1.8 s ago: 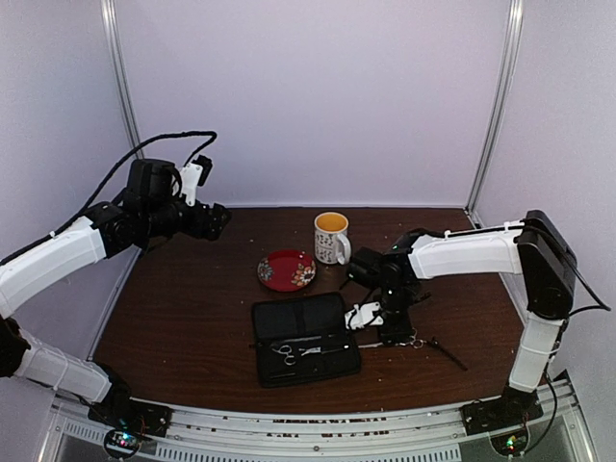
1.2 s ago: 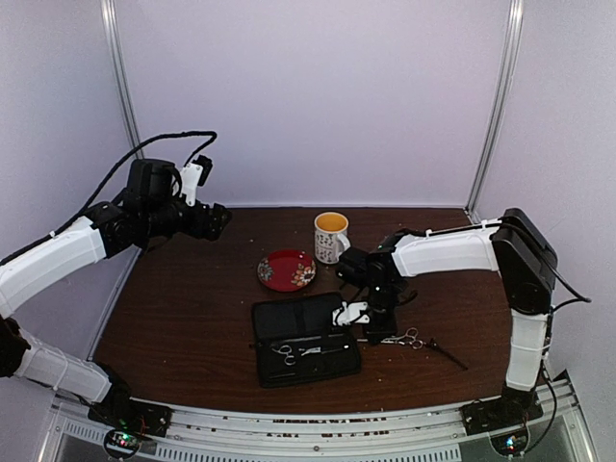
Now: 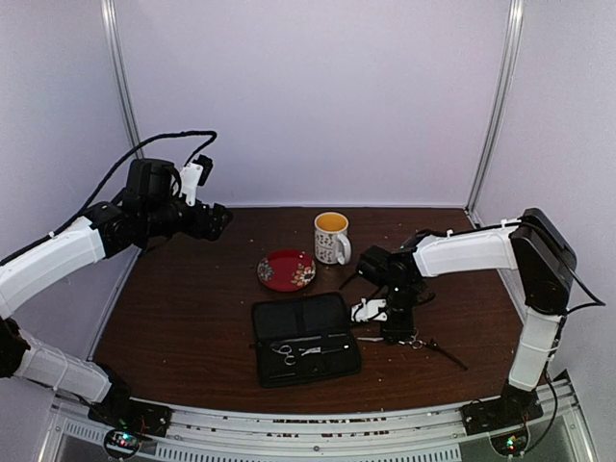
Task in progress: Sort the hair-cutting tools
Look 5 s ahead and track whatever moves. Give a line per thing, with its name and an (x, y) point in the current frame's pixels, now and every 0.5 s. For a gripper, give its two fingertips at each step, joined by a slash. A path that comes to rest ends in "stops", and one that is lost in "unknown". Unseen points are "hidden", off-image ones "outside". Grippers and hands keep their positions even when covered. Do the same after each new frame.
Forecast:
silver scissors: (397, 340) (397, 334) (393, 324) (385, 324) (378, 341) (369, 347) (357, 357) (347, 359) (343, 361) (337, 363) (333, 365)
left gripper: (218, 239)/(232, 217) (218, 239)/(232, 217) (223, 255)/(238, 236) (234, 299)/(247, 286) (236, 349)/(249, 340) (242, 364)/(255, 354) (247, 368)/(257, 359) (247, 372)/(258, 362) stops
right gripper: (394, 345)/(396, 338) (397, 338)/(399, 332) (396, 327)/(398, 321) (389, 329)/(390, 322) (380, 346)/(378, 338) (369, 353)/(367, 345) (357, 364)/(355, 356) (347, 366)/(346, 358) (343, 368)/(341, 360) (338, 370)/(335, 360) (337, 369)/(334, 356)

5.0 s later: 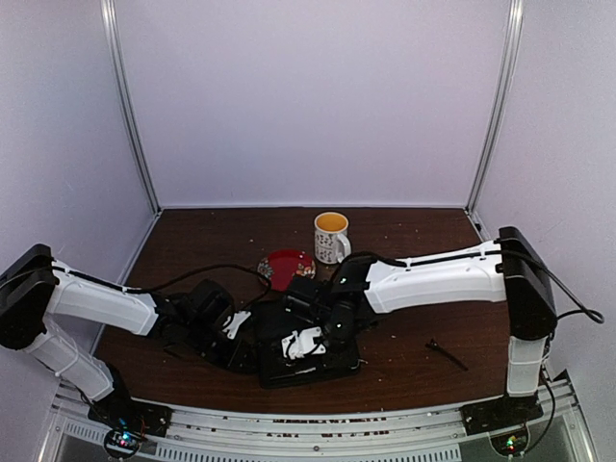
black hair clip: (446, 353) (446, 353) (446, 353) (446, 353) (446, 353) (446, 353) (446, 353) (446, 353) (446, 353) (443, 353) (422, 336)
left gripper: (250, 373)/(260, 364) (250, 373)/(260, 364) (250, 373)/(260, 364) (250, 373)/(260, 364) (250, 373)/(260, 364) (250, 373)/(260, 364) (235, 310)/(256, 297) (248, 283)/(268, 270) (255, 270)/(274, 258) (254, 271)/(272, 259) (249, 283)/(265, 273)
right gripper: (337, 369)/(334, 356) (352, 363)/(350, 353) (361, 362)/(359, 353) (356, 365)/(354, 357) (341, 367)/(339, 359) (341, 367)/(339, 359) (365, 335)/(368, 328) (417, 350)/(425, 341) (447, 360)/(455, 352) (449, 362)/(455, 355) (433, 344)/(437, 337)

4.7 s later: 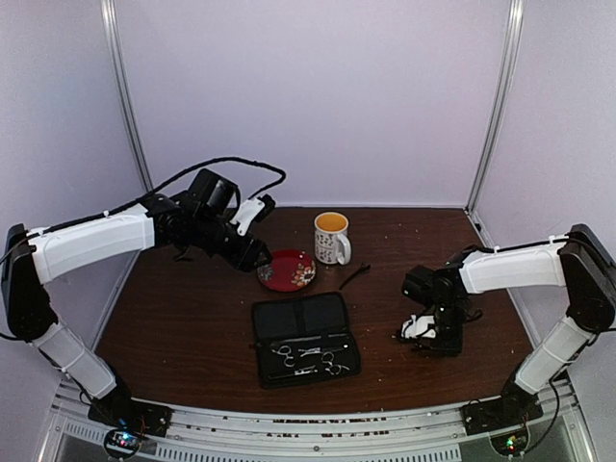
silver scissors: (323, 366) (323, 366) (326, 368) (333, 374) (340, 380) (345, 384) stops
black hair clip: (434, 350) (411, 323) (403, 318) (398, 322) (394, 326) (374, 331) (321, 349) stops
open black tool case: (305, 340) (305, 340) (308, 342) (316, 346) (324, 351) (329, 354) stops
left gripper: (253, 271)/(271, 259) (246, 292)/(259, 286) (254, 306)/(265, 302) (264, 313)/(274, 308) (273, 320)/(284, 315) (267, 317)/(280, 309) (237, 306)/(258, 292) (240, 323)/(264, 311) (277, 343)/(299, 337) (297, 354)/(316, 351) (300, 356)/(316, 352)
right gripper: (442, 356)/(446, 349) (425, 333)/(430, 327) (419, 329)/(424, 323) (417, 332)/(422, 326) (415, 336)/(420, 329) (396, 338)/(400, 331) (352, 348)/(356, 341) (399, 336)/(406, 329) (407, 320)/(414, 314) (411, 313)/(418, 307) (411, 313)/(418, 307)

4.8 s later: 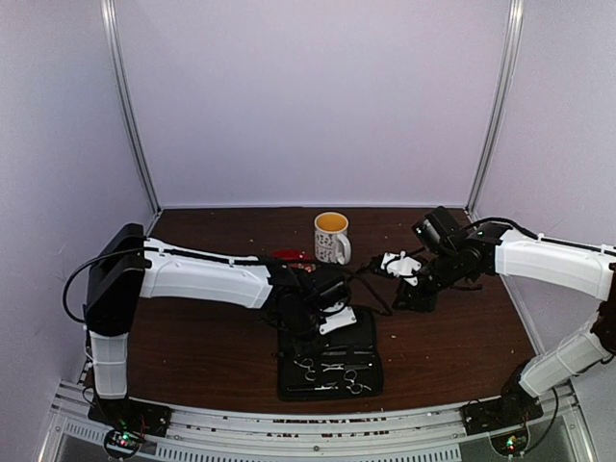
black hair clip: (321, 350) (321, 350) (321, 348) (298, 326) (302, 325) (317, 324) (322, 324) (318, 325) (316, 325) (325, 324) (333, 323)
left gripper: (299, 356)/(318, 352) (302, 355)/(314, 352) (301, 352)/(312, 349) (273, 337)/(286, 333) (278, 336)/(291, 332) (294, 335)/(307, 331) (301, 334)/(316, 330) (280, 334)/(297, 328) (276, 336)/(292, 329) (289, 335)/(304, 329) (295, 333)/(310, 326)
right gripper: (411, 313)/(418, 307) (411, 313)/(418, 307) (411, 313)/(418, 307) (398, 322)/(405, 316) (389, 331)/(397, 325) (384, 339)/(392, 334) (390, 335)/(397, 329) stops

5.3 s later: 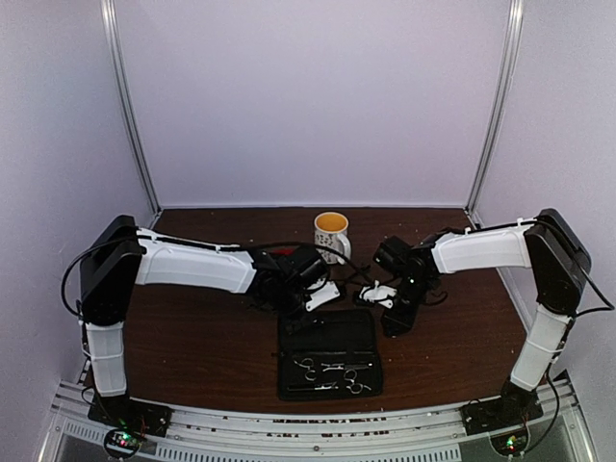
black hair clip: (354, 276) (354, 276) (354, 276) (354, 276) (354, 276) (354, 276) (354, 276) (354, 276) (357, 279) (372, 283) (396, 290)
left gripper: (294, 332)/(308, 325) (274, 285)/(293, 275) (267, 273)/(284, 262) (265, 269)/(284, 257) (265, 269)/(284, 257) (265, 269)/(285, 258) (267, 270)/(286, 259) (269, 272)/(290, 261) stops
right gripper: (391, 337)/(398, 331) (399, 267)/(408, 264) (385, 259)/(393, 256) (376, 267)/(387, 262) (372, 272)/(385, 266) (366, 276)/(382, 270) (355, 280)/(373, 272) (348, 282)/(364, 274) (354, 285)/(365, 278) (370, 287)/(377, 281) (393, 295)/(400, 289)

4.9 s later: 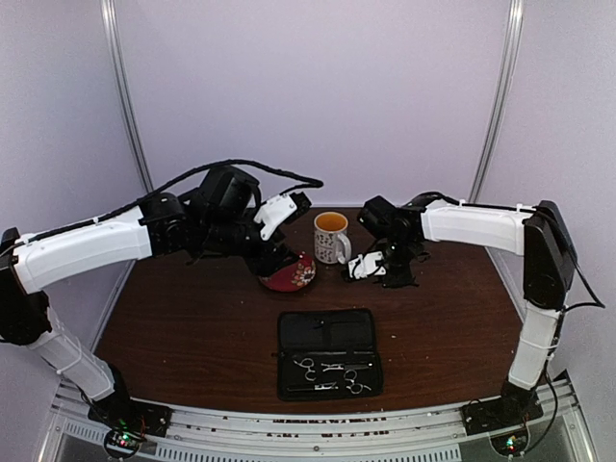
silver scissors: (345, 384) (345, 384) (345, 384) (341, 383) (330, 378) (308, 368) (303, 366) stops
black hair clip: (335, 322) (335, 322) (335, 322) (333, 321) (325, 317) (307, 308) stops
black hair clip: (397, 283) (391, 336) (397, 343) (397, 342) (396, 342) (395, 344) (393, 344) (393, 344) (395, 336) (397, 330) (398, 326)
open black tool case: (329, 354) (329, 354) (329, 354) (326, 353) (317, 349) (296, 338) (292, 336) stops
left gripper: (270, 274)/(291, 264) (269, 276)/(287, 264) (277, 318)/(289, 309) (273, 328)/(285, 318) (265, 324)/(276, 312) (248, 315)/(260, 303) (243, 313)/(255, 301) (241, 312)/(255, 301) (252, 309)/(264, 295) (279, 318)/(289, 304) (297, 324)/(306, 310)
right gripper: (394, 288)/(400, 282) (389, 340)/(395, 335) (397, 345)/(403, 340) (397, 345)/(403, 339) (396, 345)/(401, 339) (391, 348)/(397, 342) (398, 351)/(404, 344) (406, 350)/(411, 343) (411, 342)/(416, 337) (413, 337)/(418, 331) (415, 334)/(420, 328)

